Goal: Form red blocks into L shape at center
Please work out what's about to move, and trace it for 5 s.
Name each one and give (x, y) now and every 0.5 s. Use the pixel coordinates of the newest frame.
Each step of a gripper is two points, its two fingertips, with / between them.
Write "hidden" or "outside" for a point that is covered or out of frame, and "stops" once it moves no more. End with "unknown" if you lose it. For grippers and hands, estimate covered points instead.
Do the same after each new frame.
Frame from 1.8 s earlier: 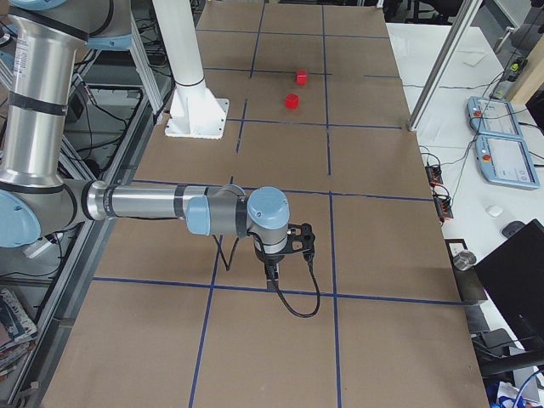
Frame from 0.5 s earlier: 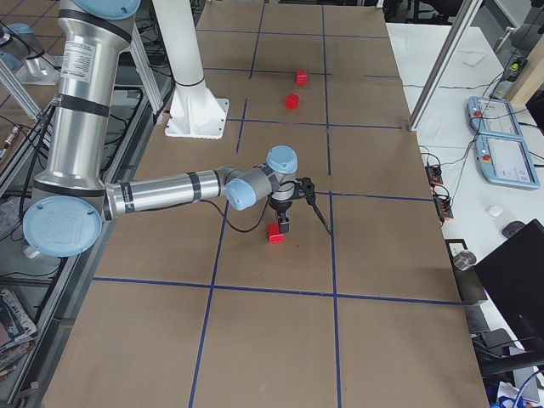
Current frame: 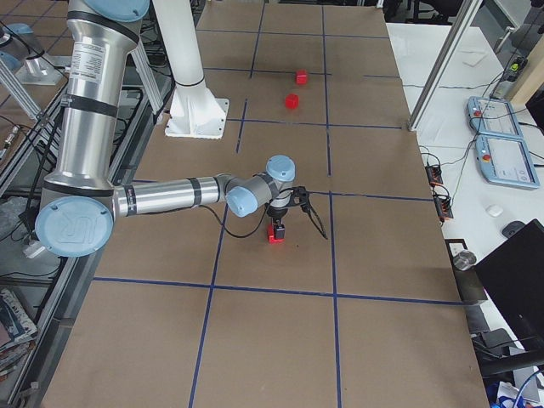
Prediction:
red block: (275, 233) (275, 234) (280, 208) (287, 167) (291, 133) (288, 112) (284, 116) stops
robot's right gripper: (271, 219)/(276, 240) (271, 226)/(277, 246) (273, 227)/(276, 239) (285, 180)/(288, 191) (290, 130)/(291, 139) (287, 114)/(286, 121) (283, 117)/(282, 124) (279, 119)/(278, 127) (279, 117)/(278, 126) (297, 98)/(296, 111) (329, 119)/(332, 135)

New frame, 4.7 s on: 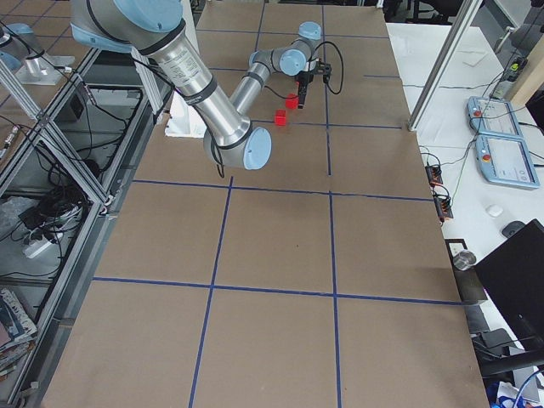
robot's left gripper: outside/(290, 5) outside/(299, 2) outside/(307, 0) (310, 11)/(305, 16) (302, 42)/(297, 48) (297, 73)/(292, 81) (298, 89)/(292, 98) (294, 96)/(288, 105) (295, 101)/(289, 110) (295, 104)/(290, 112) (297, 105)/(294, 111)
robot's right gripper: (307, 97)/(307, 111) (338, 135)/(343, 153) (325, 201)/(337, 223) (276, 251)/(283, 279) (264, 257)/(269, 287) stops

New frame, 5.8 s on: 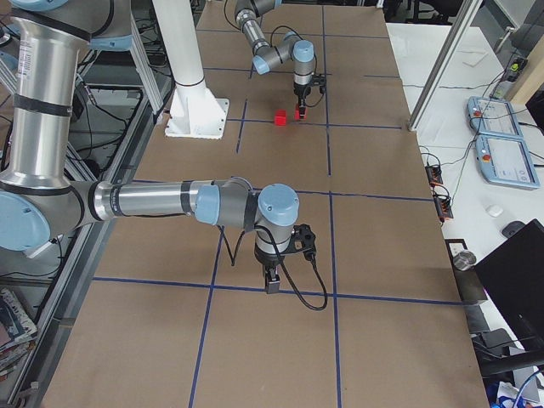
red block: (300, 112) (294, 116) (291, 117) stops
robot's left gripper: (302, 114)/(302, 121) (294, 119)/(293, 126) (292, 120)/(291, 127) (291, 120)/(291, 127) (291, 121)/(290, 128) (291, 121)/(290, 128) (291, 120)/(290, 128) (295, 112)/(294, 124) (307, 86)/(306, 98) (309, 62)/(309, 72) (307, 64)/(307, 73)

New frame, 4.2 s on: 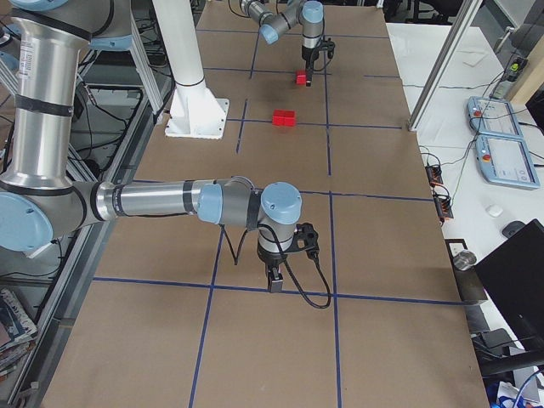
red block: (301, 77) (301, 77) (301, 77) (301, 78) (302, 79) (306, 79) (305, 83) (296, 93) (293, 100) (290, 108) (289, 109)
robot's left gripper: (309, 75)/(308, 86) (308, 61)/(308, 71) (306, 66)/(307, 75) (302, 75)/(304, 84) (300, 79)/(301, 88) (304, 83)/(307, 88) (305, 87)/(315, 90) (288, 100)/(298, 102) (283, 109)/(294, 110) (285, 113)/(295, 114) (283, 114)/(294, 116)

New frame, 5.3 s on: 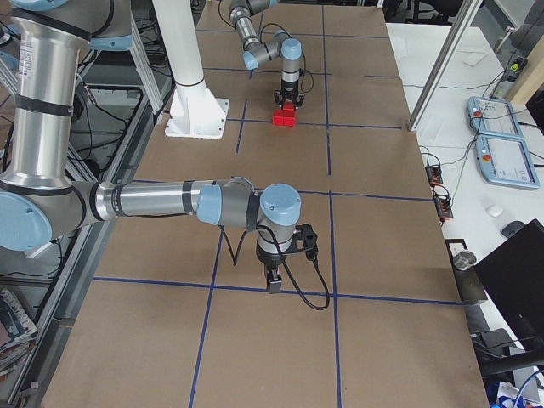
robot's left gripper: (283, 115)/(294, 116) (284, 114)/(295, 115) (285, 114)/(296, 115) (285, 115)/(296, 116) (285, 115)/(296, 116) (285, 115)/(296, 116) (282, 112)/(299, 115) (285, 95)/(303, 100) (289, 70)/(302, 78) (302, 45)/(307, 54) (314, 17)/(311, 26)

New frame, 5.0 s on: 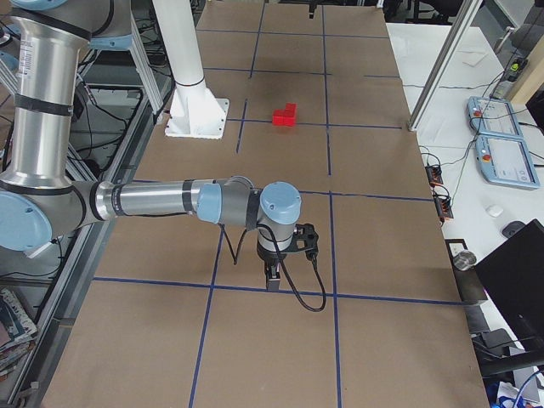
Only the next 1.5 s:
robot's left gripper: (314, 17)/(311, 26) (302, 1)/(298, 8) (293, 2)/(291, 8) (295, 1)/(292, 7)

